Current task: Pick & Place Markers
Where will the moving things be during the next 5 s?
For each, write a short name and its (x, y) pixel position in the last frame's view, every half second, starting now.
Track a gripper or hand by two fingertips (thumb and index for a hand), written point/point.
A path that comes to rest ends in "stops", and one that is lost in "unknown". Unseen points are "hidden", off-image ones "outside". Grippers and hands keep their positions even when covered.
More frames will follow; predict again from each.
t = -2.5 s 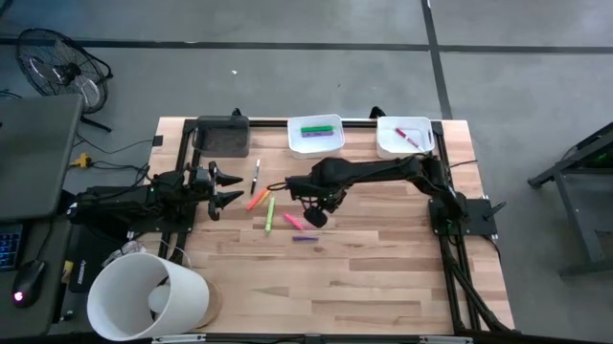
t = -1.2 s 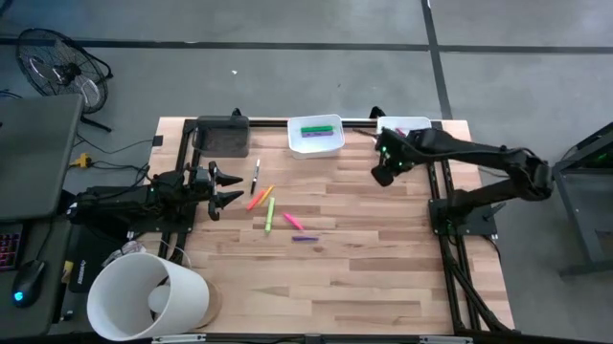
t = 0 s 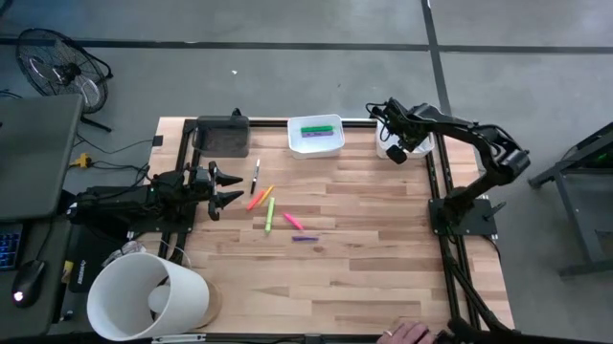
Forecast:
robot's right gripper: (411, 144)/(412, 143) (412, 144)/(413, 142) (412, 146)/(415, 142) (411, 150)/(414, 145) (392, 171)/(394, 166) (362, 204)/(362, 198) (327, 235)/(326, 228) (312, 243)/(311, 233) (312, 243)/(311, 234) (313, 247)/(313, 238) (315, 246)/(315, 240)

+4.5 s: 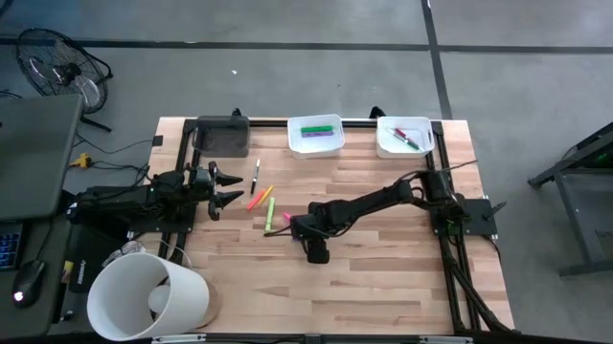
purple marker: (306, 239) hidden hidden hidden hidden hidden hidden (266, 180) stops
robot's left gripper: (243, 181)/(244, 192) (243, 181)/(244, 192) (243, 181)/(244, 192) (243, 181)/(244, 192) (243, 181)/(244, 192) (239, 169)/(239, 179) (235, 175)/(232, 185) (242, 170)/(240, 182) (267, 164)/(266, 178) (270, 162)/(270, 175) (270, 169)/(270, 171)
robot's right gripper: (313, 246)/(313, 237) (315, 246)/(315, 240) (315, 244)/(315, 242) (315, 240)/(315, 239) (311, 234)/(311, 234) (306, 224)/(306, 223) (278, 208)/(278, 207) (269, 185)/(270, 184) stops

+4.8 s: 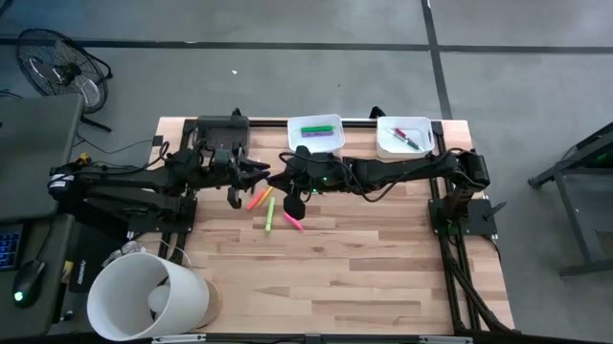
purple marker: (265, 178) (265, 177) (265, 177) (265, 177) (266, 176) (265, 167) (265, 155) hidden hidden hidden hidden
human hand on the left: outside outside outside outside (68, 64)/(64, 74) (125, 32)/(119, 43) outside outside outside outside outside
robot's left gripper: (270, 165)/(270, 171) (270, 167)/(270, 171) (270, 168)/(270, 170) (270, 168)/(270, 170) (270, 166)/(270, 168) (268, 155)/(268, 157) (271, 139)/(273, 140) (268, 121)/(270, 122) (261, 117)/(264, 117) (238, 121)/(240, 121) (230, 124)/(232, 123)
robot's right gripper: (270, 182)/(270, 181) (270, 180)/(270, 178) (270, 180)/(270, 178) (269, 181)/(271, 176) (277, 178)/(280, 169) (323, 165)/(328, 155) (359, 169)/(364, 159) (371, 186)/(377, 179) stops

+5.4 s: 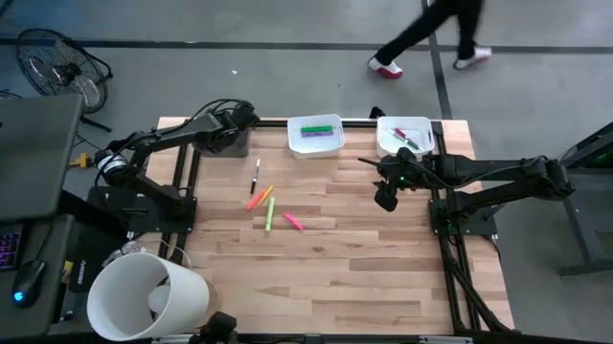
robot's left gripper: (228, 123)/(229, 121) (227, 129)/(228, 126) (227, 131)/(229, 124) (236, 125)/(241, 120) (243, 122)/(251, 120) (255, 146)/(262, 148) (252, 161)/(259, 163) (249, 171)/(256, 173) (250, 180)/(257, 182) (252, 184)/(259, 187) (254, 185)/(256, 186)

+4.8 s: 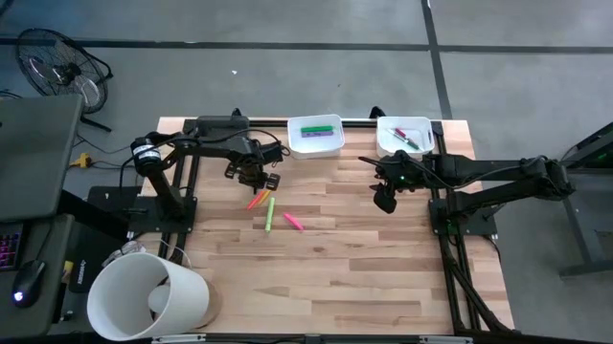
black and white pen: (257, 177) (259, 175) (261, 173) (279, 158) (306, 142) (315, 153) (317, 155) (317, 155) (317, 155) (317, 156) (320, 159)
robot's left gripper: (253, 185)/(258, 186) (254, 185)/(256, 186) (255, 179)/(257, 180) (270, 163)/(272, 164) (300, 156)/(301, 158) (312, 166)/(313, 168) (313, 167)/(314, 169) (313, 169)/(314, 171) (313, 169)/(314, 171) (313, 169)/(314, 171) (312, 168)/(315, 175)
robot's right gripper: (370, 187)/(374, 179) (370, 187)/(374, 179) (369, 186)/(373, 179) (356, 188)/(358, 180) (339, 176)/(341, 168) (335, 156)/(336, 149) (327, 156)/(327, 150) (312, 157)/(311, 150) (312, 155)/(312, 153) stops

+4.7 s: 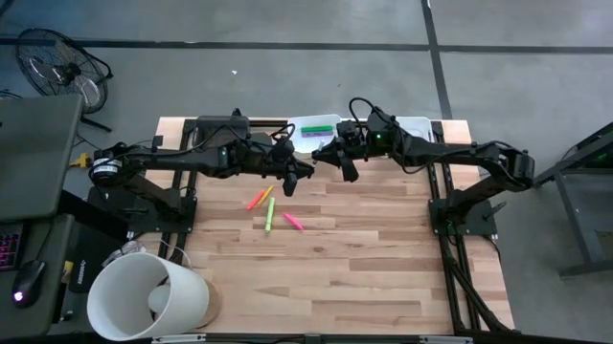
black and white pen: (317, 156) (321, 162) (334, 163) (349, 161) hidden (412, 138) (412, 139) (413, 140) (413, 140) (413, 140) hidden
robot's left gripper: (313, 169)/(314, 171) (306, 169)/(310, 177) (289, 162)/(295, 170) (271, 153)/(279, 159) (274, 150)/(281, 157) (278, 154)/(285, 160) (278, 154)/(285, 160) (278, 154)/(285, 160) (276, 158)/(283, 164) (266, 164)/(274, 170) (251, 174)/(260, 180)
robot's right gripper: (313, 155)/(313, 155) (314, 157)/(314, 157) (324, 165)/(324, 165) (357, 153)/(357, 152) (389, 129)/(390, 129) (400, 128)/(400, 127) (401, 135)/(402, 133) (402, 137)/(403, 135) (397, 144)/(401, 138) (400, 142)/(404, 136) (381, 149)/(384, 144)

